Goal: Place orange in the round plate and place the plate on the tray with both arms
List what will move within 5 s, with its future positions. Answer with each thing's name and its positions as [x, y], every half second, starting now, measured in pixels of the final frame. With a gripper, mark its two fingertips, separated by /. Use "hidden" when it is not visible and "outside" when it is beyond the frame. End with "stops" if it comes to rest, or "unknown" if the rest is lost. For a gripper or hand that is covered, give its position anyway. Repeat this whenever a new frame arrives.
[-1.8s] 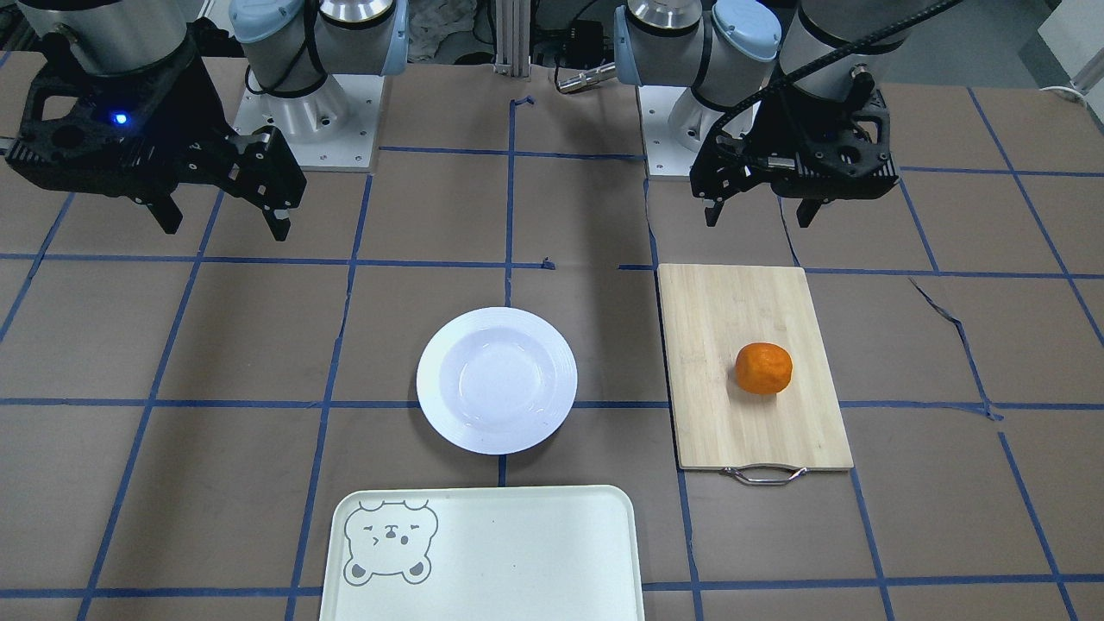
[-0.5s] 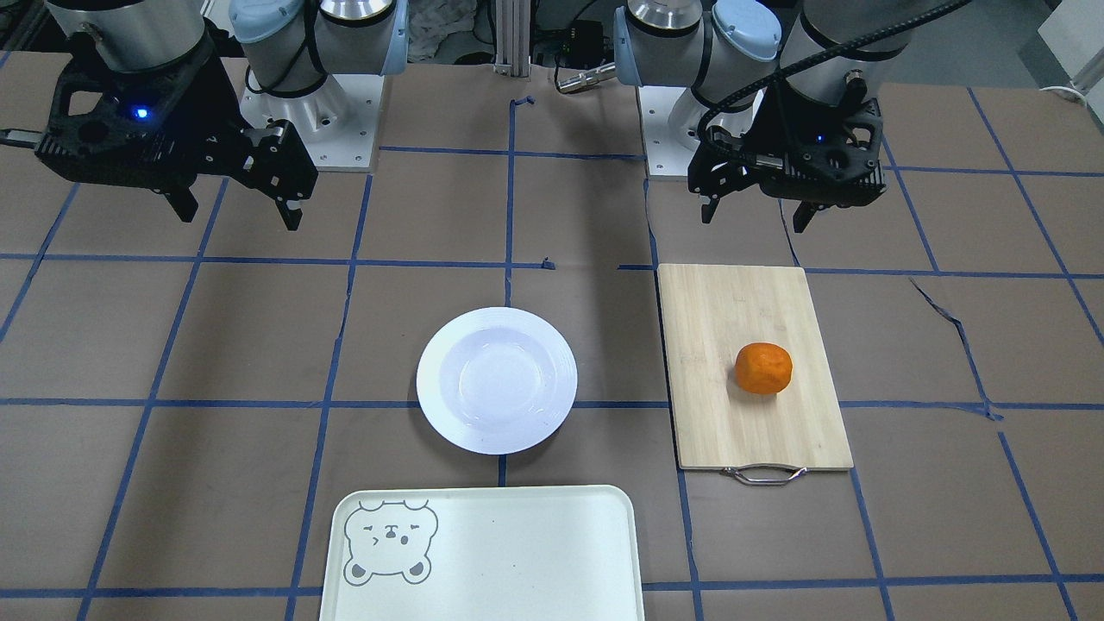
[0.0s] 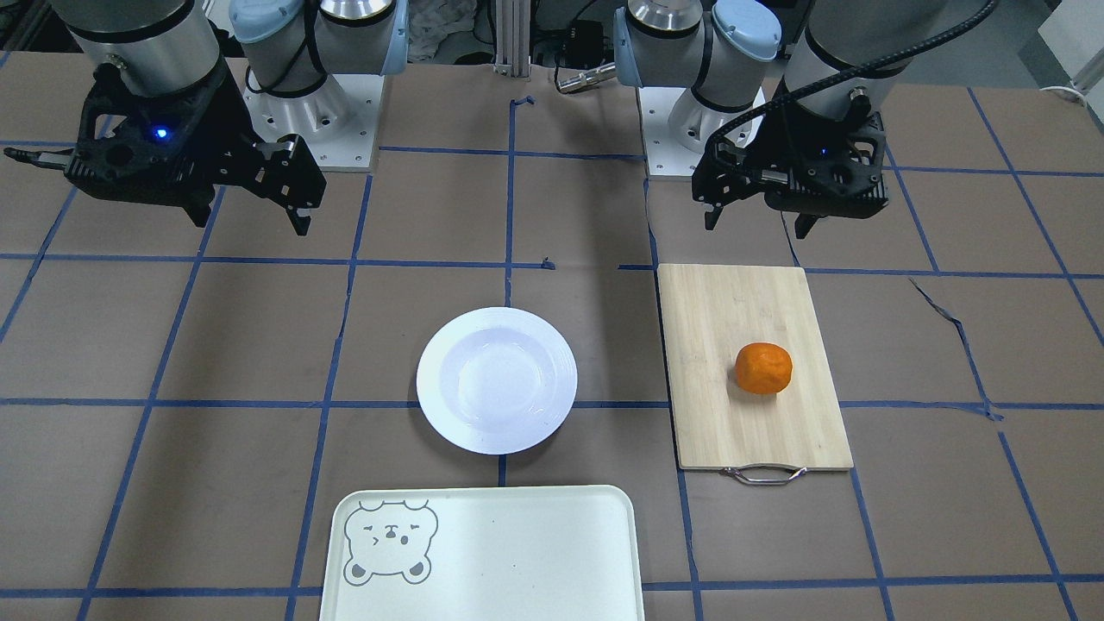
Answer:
orange: [762, 367] [762, 367] [762, 367] [762, 367] [762, 367] [762, 367] [762, 367] [762, 367] [762, 367] [762, 367] [736, 369]
robot's left gripper: [794, 231]/[712, 225] [790, 238]/[710, 231] [790, 238]/[710, 232] [791, 239]/[711, 233] [791, 240]/[711, 235] [790, 242]/[711, 236] [807, 264]/[732, 259] [840, 304]/[774, 309] [824, 331]/[768, 340] [798, 355]/[746, 365] [787, 372]/[749, 380]

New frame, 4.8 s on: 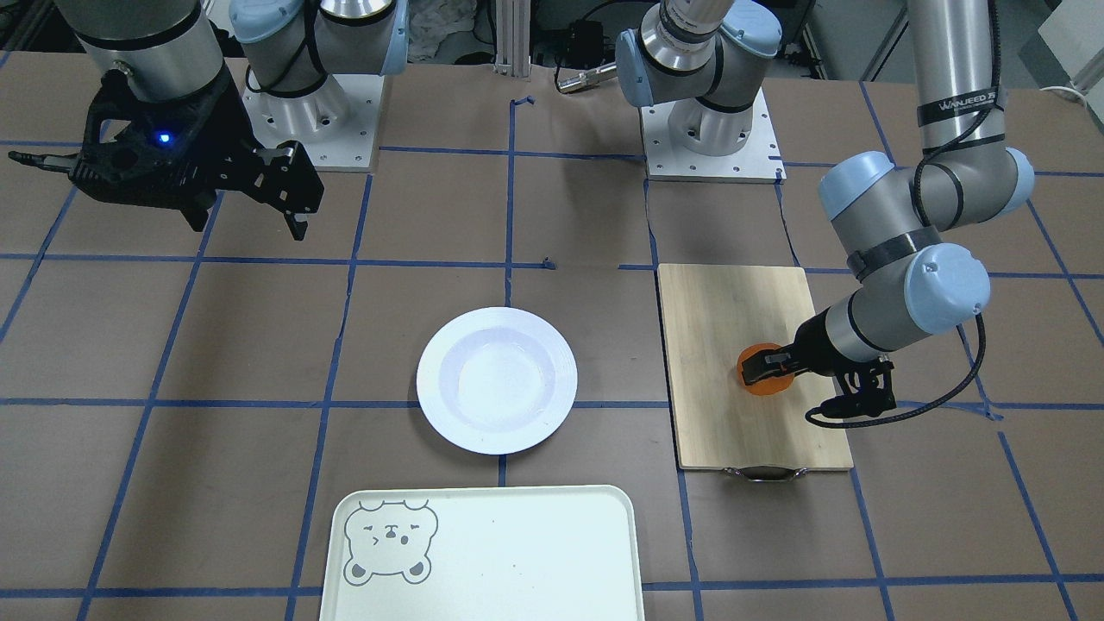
orange: [762, 367] [691, 372] [620, 377] [558, 379] [506, 381] [496, 390] [488, 397] [488, 397] [488, 397] [492, 391] [501, 378]
robot's left gripper: [791, 368]/[746, 377] [778, 381]/[738, 390] [647, 380]/[606, 395] [558, 358]/[515, 372] [533, 376]/[488, 388] [556, 376]/[496, 389] [650, 392]/[580, 396] [725, 376]/[651, 379] [788, 344]/[715, 348] [803, 315]/[732, 321] [804, 291]/[732, 296]
robot's right gripper: [299, 235]/[208, 227] [299, 234]/[208, 226] [299, 233]/[208, 225] [299, 233]/[208, 225] [299, 236]/[208, 229] [306, 261]/[220, 254] [396, 321]/[331, 324] [450, 361]/[399, 367] [467, 376]/[420, 383] [472, 377]/[427, 383] [477, 371]/[436, 377]

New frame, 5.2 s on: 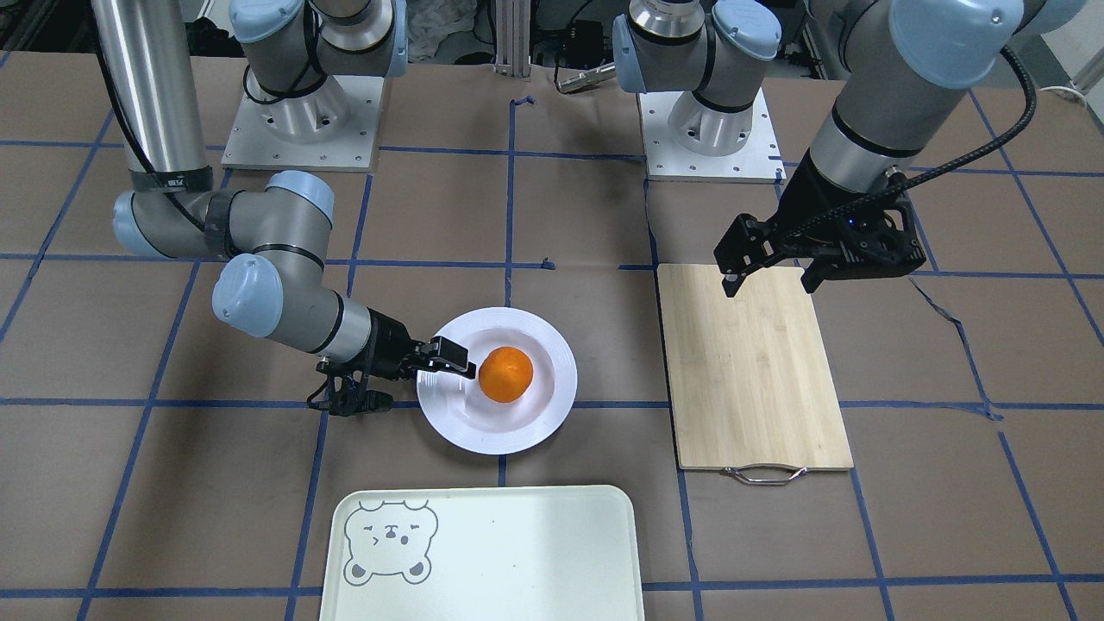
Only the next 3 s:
orange: [505, 373] [497, 395] [489, 423] [483, 526] [481, 587] [485, 593] [488, 598]
white round plate: [497, 379] [493, 394] [489, 414] [484, 508] [482, 564] [485, 569] [488, 574]
robot's right gripper: [475, 373]/[440, 378] [461, 378]/[453, 379] [443, 403]/[439, 403] [432, 503]/[428, 503] [432, 570]/[428, 569] [419, 591]/[378, 585] [334, 513]/[252, 512]

